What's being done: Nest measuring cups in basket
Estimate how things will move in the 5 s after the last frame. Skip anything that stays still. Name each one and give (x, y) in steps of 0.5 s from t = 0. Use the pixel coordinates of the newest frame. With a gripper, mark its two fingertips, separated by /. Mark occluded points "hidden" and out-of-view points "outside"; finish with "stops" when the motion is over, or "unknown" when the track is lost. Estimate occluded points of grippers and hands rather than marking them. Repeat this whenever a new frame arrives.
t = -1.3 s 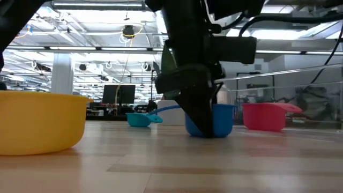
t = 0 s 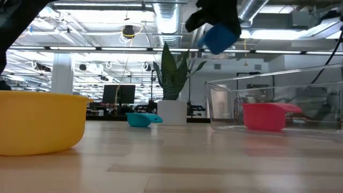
blue measuring cup: (219, 39) (233, 45) (248, 50) (263, 56) (255, 61) (254, 63) (269, 71) (266, 78) (271, 84) (273, 93) (272, 103)
robot's left gripper: (240, 36)/(240, 36) (260, 24)/(260, 24) (277, 36)/(277, 36) (278, 49)/(278, 49) (268, 57)/(268, 57) (267, 59)/(267, 59) (284, 62)/(284, 62) (283, 70)/(283, 70) (283, 73)/(287, 69) stops
robot's right gripper: (339, 39)/(339, 47) outside outside outside outside outside outside outside outside outside outside

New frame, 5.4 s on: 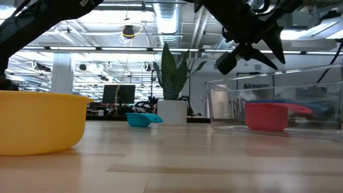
robot's left gripper: (279, 67)/(285, 63) (307, 49)/(313, 42) (312, 42)/(312, 41) (288, 6)/(288, 6) outside outside outside stops
robot's right gripper: outside outside outside outside outside (275, 61)/(276, 60) (291, 88)/(293, 87) (305, 112)/(308, 109) (301, 112)/(304, 110) (308, 120)/(311, 117) (301, 121)/(304, 119)

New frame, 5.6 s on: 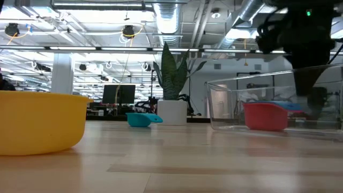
yellow measuring cup: (33, 122) (33, 122) (33, 122) (33, 122) (33, 122) (33, 122) (32, 121) (32, 122) (32, 122) (48, 107) (179, 28)
robot's left gripper: outside outside outside (48, 44)/(48, 44) (58, 58)/(52, 54) (80, 75)/(70, 72) (54, 114)/(42, 115) (76, 111)/(66, 111) (60, 128)/(46, 130) (58, 129)/(58, 129) (184, 46)/(184, 46)
robot's right gripper: (300, 112)/(302, 111) outside/(290, 13) outside outside outside outside outside outside outside outside outside

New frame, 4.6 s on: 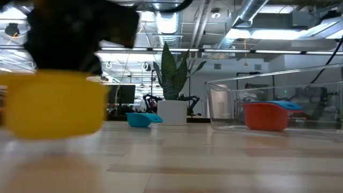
yellow measuring cup: (53, 103) (210, 9) (246, 7) (260, 26) (262, 54) (259, 57) (257, 61) (259, 61) (269, 56) (270, 54) (264, 72)
robot's left gripper: (75, 120)/(75, 120) (206, 32)/(206, 32) (236, 22)/(236, 22) (253, 43)/(253, 43) (247, 70)/(247, 70) (240, 76)/(240, 76) (240, 76)/(240, 76) (242, 72)/(242, 72) (247, 72)/(247, 72) (256, 64)/(256, 64) (249, 81)/(249, 81)

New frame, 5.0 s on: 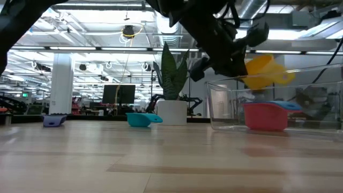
yellow measuring cup: (264, 72) (265, 73) (267, 72) (270, 71) (267, 77) (265, 84) (266, 101) (267, 109) stops
robot's left gripper: (249, 81)/(249, 81) (250, 82)/(251, 82) (253, 81)/(254, 80) (256, 82)/(256, 81) (255, 82)/(255, 82) (251, 85)/(254, 84) (247, 88)/(257, 83) (259, 81)/(268, 74) (224, 49)/(229, 46) (166, 42)/(168, 40) (154, 18)/(154, 16)

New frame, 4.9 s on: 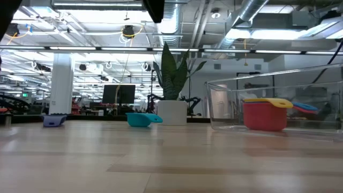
green measuring cup: hidden hidden hidden hidden hidden hidden hidden hidden hidden (265, 8) (266, 28)
robot's left gripper: (157, 23)/(158, 20) (152, 12)/(152, 10) (156, 14)/(156, 12) (157, 14)/(157, 13) (157, 15)/(157, 13) (157, 15)/(157, 13) (157, 15)/(157, 13) (157, 15)/(157, 13) (159, 14)/(159, 13) (161, 15)/(161, 13) (162, 15)/(162, 13)
robot's right gripper: outside outside outside outside outside outside outside outside outside (256, 19)/(256, 19) (261, 61)/(261, 61)

